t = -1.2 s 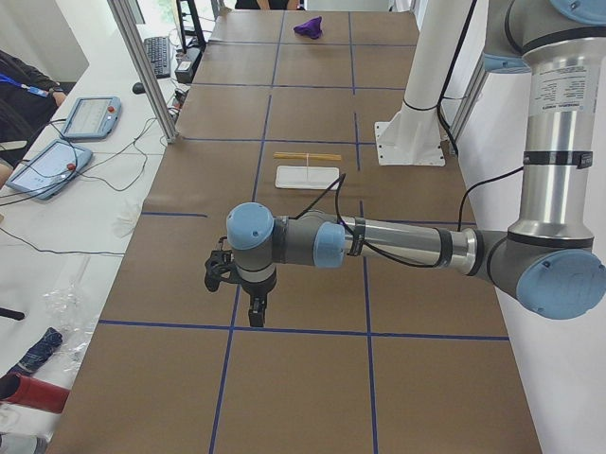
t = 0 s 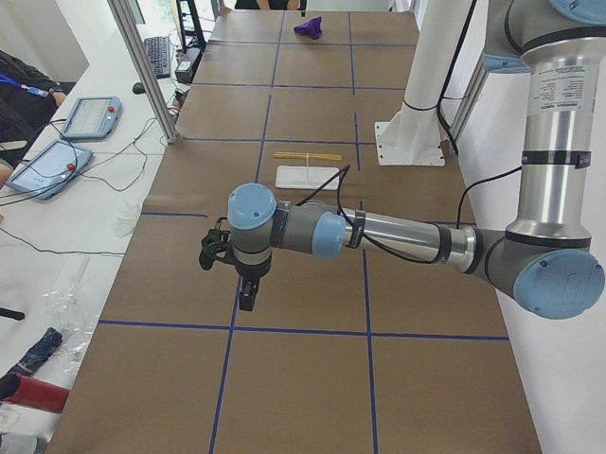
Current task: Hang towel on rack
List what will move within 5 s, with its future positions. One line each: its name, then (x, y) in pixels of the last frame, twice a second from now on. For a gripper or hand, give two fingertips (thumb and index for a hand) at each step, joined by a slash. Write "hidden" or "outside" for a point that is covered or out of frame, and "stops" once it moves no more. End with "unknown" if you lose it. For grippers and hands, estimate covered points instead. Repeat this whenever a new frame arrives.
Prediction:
purple towel: (309, 27) (309, 27) (309, 27) (309, 27) (288, 11) (262, 19) (262, 40) (271, 65) (278, 84) hidden hidden
bystander's right-side hand: (58, 102)/(62, 106) (58, 102)/(62, 106) (58, 102)/(62, 106) (58, 102)/(62, 106) (19, 101)/(22, 111) (14, 103)/(20, 115) (16, 104)/(23, 116) stops
bystander's left-side hand: outside outside outside outside (7, 82)/(14, 89) (10, 78)/(19, 87) (12, 78)/(23, 87) stops
robot's left gripper: (250, 305)/(258, 273) (249, 301)/(258, 269) (250, 296)/(259, 263) (250, 294)/(259, 262) (239, 282)/(251, 251) (217, 264)/(235, 236) (214, 235)/(229, 210) (214, 187)/(228, 163) (235, 134)/(243, 109) (260, 99)/(264, 73) (268, 94)/(271, 70)
robot's right gripper: (304, 16)/(303, 9) (312, 31)/(309, 23) (317, 34)/(314, 26) (312, 31)/(312, 29) (292, 16)/(292, 15) (262, 19)/(261, 18) (253, 51)/(252, 50) (268, 80)/(267, 78) (285, 92)/(283, 90) (294, 98)/(292, 97) (296, 98)/(294, 97)

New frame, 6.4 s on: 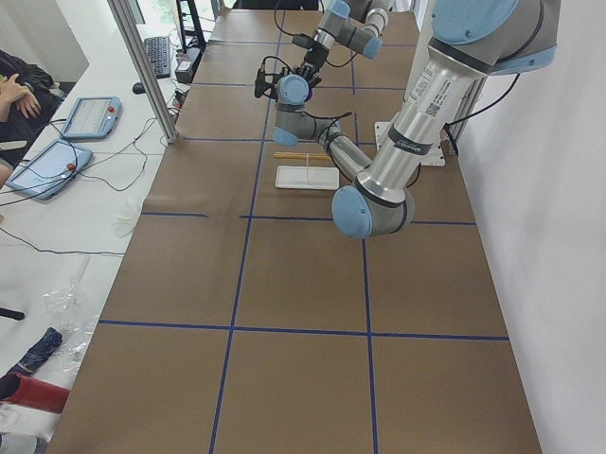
purple towel: hidden hidden hidden (280, 133) (282, 127) (284, 120) (296, 105) (301, 118) (305, 133) (308, 148) (306, 157)
robot's left gripper: (278, 95)/(280, 82) (279, 90)/(279, 88) (279, 89)/(279, 88) (278, 91)/(278, 90) (277, 90)/(277, 89) (272, 77)/(272, 76) (285, 65)/(285, 64) (301, 74)/(301, 74) (301, 100)/(300, 99) (295, 131)/(294, 130) (295, 159)/(294, 158)
robot's right gripper: (297, 98)/(294, 96) (297, 97)/(295, 96) (300, 97)/(295, 94) (308, 94)/(293, 86) (306, 69)/(292, 59) (304, 43)/(294, 31) (295, 22)/(290, 7) (288, 6)/outside stops

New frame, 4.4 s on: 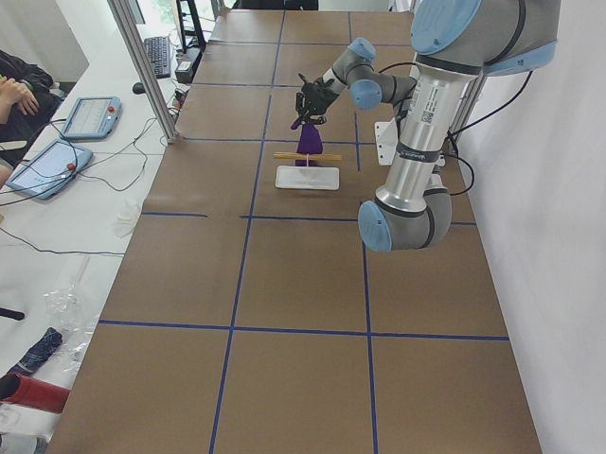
purple towel: (309, 147) (306, 156) (304, 165) stops
bystander's left-side hand: (14, 80)/(26, 87) (15, 83)/(25, 86) (16, 85)/(24, 86) (13, 85)/(20, 87) (8, 83)/(12, 89) (4, 84)/(8, 91) (6, 77)/(6, 84) (8, 69)/(4, 76) (9, 62)/(3, 68) (8, 58)/(1, 58) (8, 56)/(1, 54)
robot's left gripper: (296, 127)/(295, 126) (295, 155)/(294, 155) (293, 177)/(292, 176) (301, 188)/(288, 176) (300, 185)/(285, 168) (280, 192)/(273, 174) (254, 218)/(258, 197) (238, 278)/(250, 253) (244, 330)/(253, 296) (257, 340)/(262, 304) (257, 338)/(262, 302)
robot's right gripper: (288, 4)/outside (287, 4)/outside (287, 4)/outside (287, 4)/outside (288, 3)/outside (291, 5)/outside outside outside (303, 3)/outside stops

